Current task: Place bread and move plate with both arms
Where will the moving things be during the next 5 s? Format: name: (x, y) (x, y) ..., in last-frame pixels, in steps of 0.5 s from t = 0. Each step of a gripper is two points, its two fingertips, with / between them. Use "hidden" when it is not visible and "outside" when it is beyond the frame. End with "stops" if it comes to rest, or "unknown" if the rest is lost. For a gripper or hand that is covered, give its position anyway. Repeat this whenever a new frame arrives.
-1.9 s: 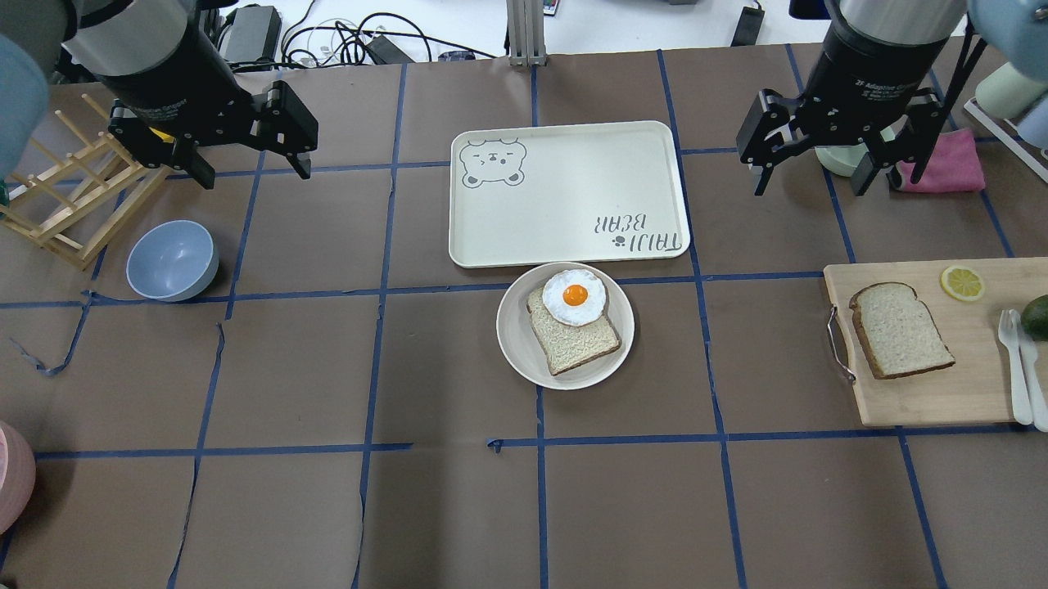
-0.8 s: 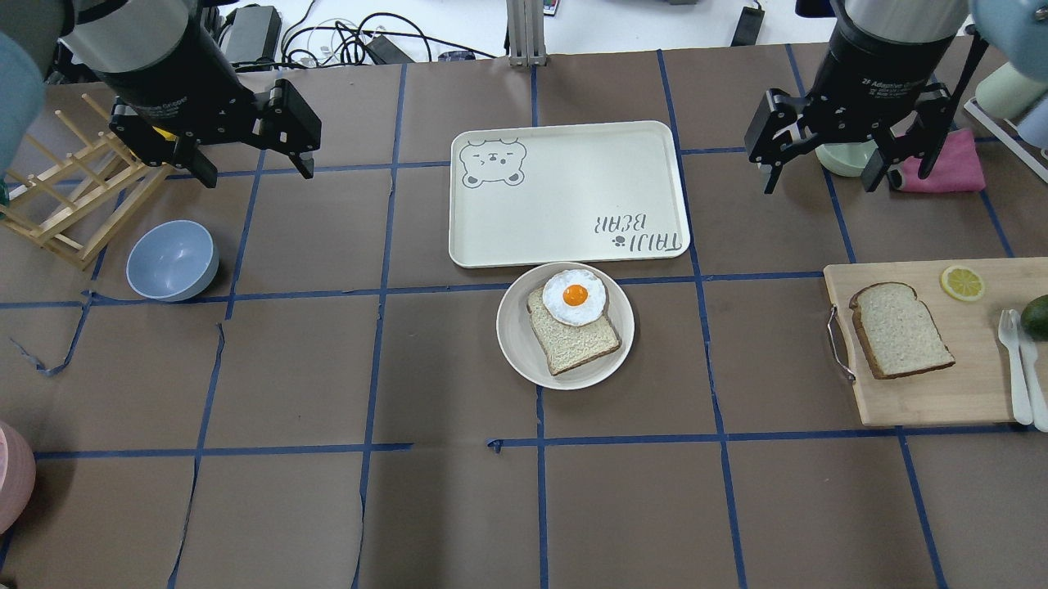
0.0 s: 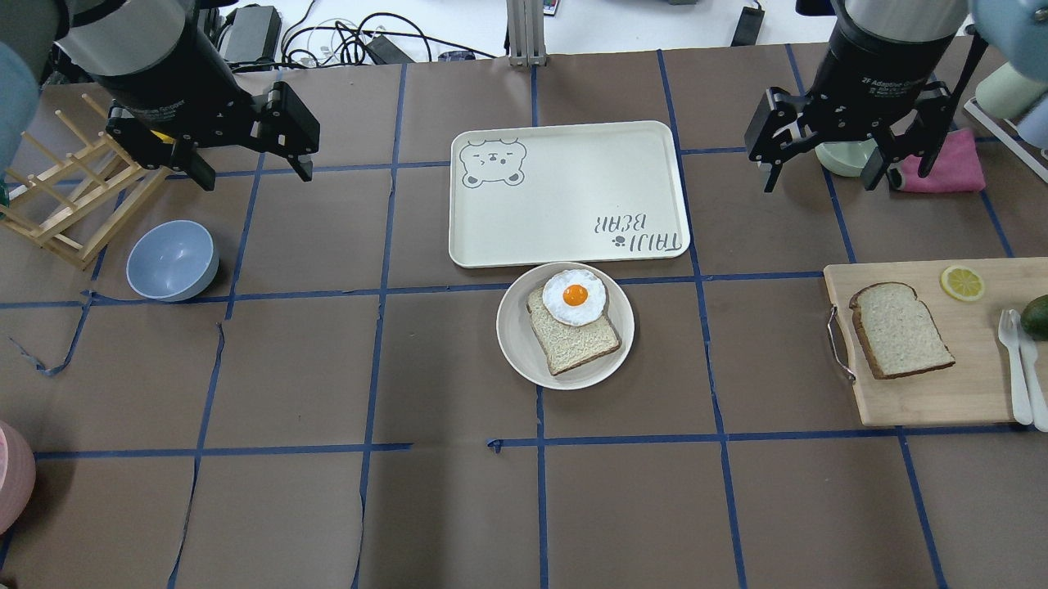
robot's left gripper: (216, 183)/(306, 174) (218, 183)/(308, 173) (268, 214)/(351, 200) (377, 279)/(444, 259) (439, 319)/(495, 301) (471, 335)/(520, 315) (481, 341)/(524, 323) (476, 309)/(524, 289) (412, 271)/(475, 256) (350, 265)/(422, 259) (338, 259)/(410, 253)
robot's right gripper: (769, 186)/(861, 185) (768, 185)/(860, 184) (769, 186)/(861, 186) (784, 181)/(877, 182) (876, 208)/(962, 225) (872, 256)/(948, 275) (870, 273)/(934, 290) (851, 283)/(895, 299) (844, 289)/(883, 305) (846, 293)/(878, 306) (848, 299)/(870, 307)

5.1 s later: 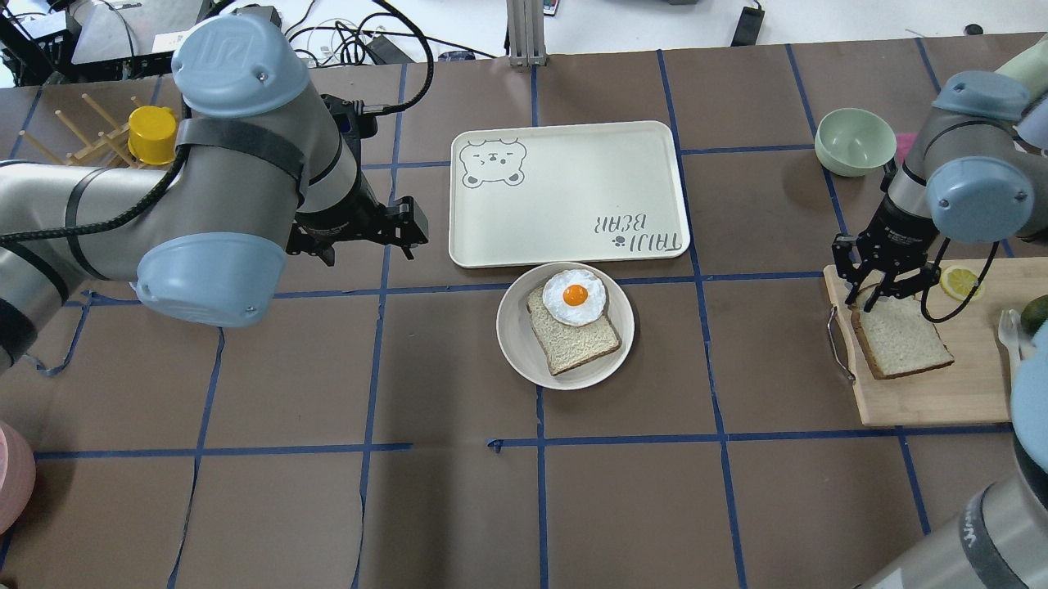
bread slice with dark crust: (901, 330) (900, 329) (897, 320) (855, 273) (783, 247) (663, 251) (599, 279) (583, 298) (583, 301) stops
robot's right gripper: (849, 300)/(867, 307) (858, 300)/(862, 302) (866, 287)/(871, 289) (883, 235)/(888, 237) (753, 200)/(757, 202) (643, 211)/(646, 213) (579, 239)/(582, 242) (561, 262)/(565, 264) (558, 266)/(561, 268) (545, 263)/(559, 271) (537, 227)/(585, 254)

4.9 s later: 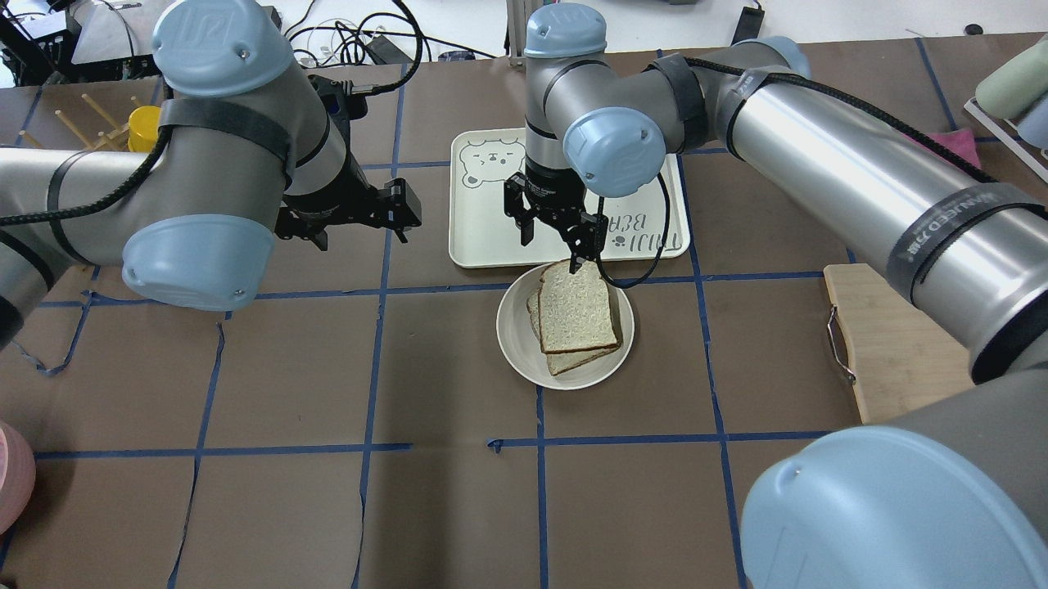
bread slice with dark crust: (576, 306) (576, 306) (576, 306) (576, 306) (576, 306) (576, 306) (579, 306) (585, 299) (585, 274) (574, 224) (577, 167)
round white plate: (565, 326) (565, 326) (565, 326) (565, 326) (565, 326) (565, 326) (565, 326) (571, 317) (569, 292) (561, 241) (564, 180)
pale bread slice: (573, 329) (573, 329) (573, 329) (573, 329) (573, 329) (573, 329) (573, 329) (580, 320) (577, 295) (568, 245) (571, 186)
robot's left gripper: (329, 244)/(402, 235) (339, 265)/(411, 257) (408, 323)/(470, 300) (469, 346)/(524, 318) (488, 355)/(538, 328) (495, 353)/(535, 332) (494, 358)/(532, 339) (513, 347)/(518, 345) (510, 314)/(513, 312) (496, 258)/(499, 257) (503, 194)/(505, 192)
robot's right gripper: (533, 243)/(574, 267) (587, 176)/(649, 203) (658, 156)/(735, 157) (697, 166)/(781, 161) (724, 161)/(811, 158) (732, 158)/(821, 153) (734, 172)/(822, 166) (735, 186)/(823, 180) (735, 184)/(824, 178) (733, 175)/(823, 172) (735, 173)/(824, 172)

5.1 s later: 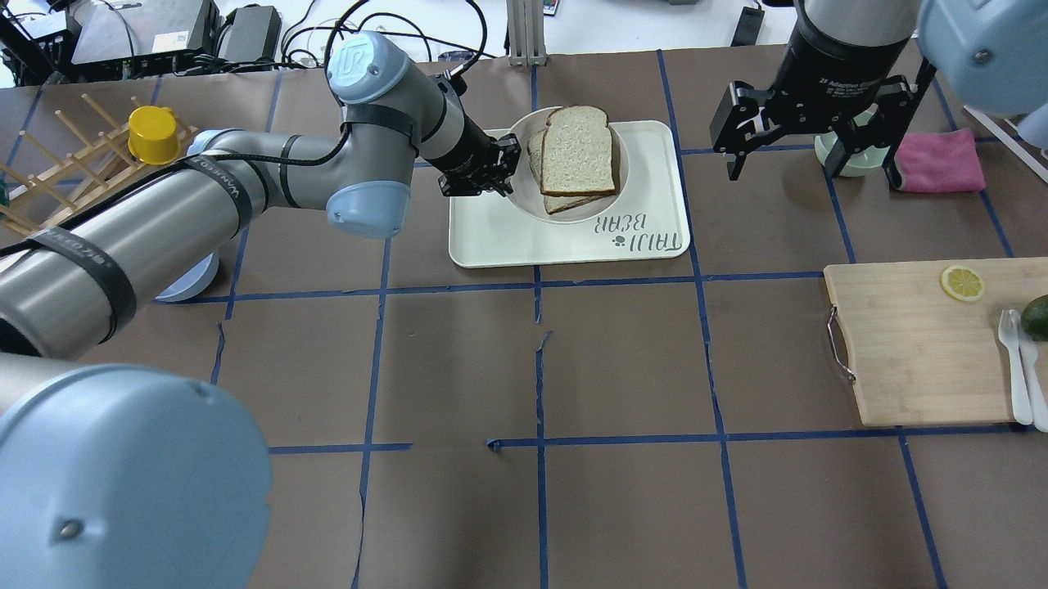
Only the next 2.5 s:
robot's left gripper: (505, 189)/(508, 187) (512, 192)/(514, 191) (508, 188)/(519, 182) (439, 143)/(493, 125) (315, 134)/(390, 134) (262, 171)/(343, 174)

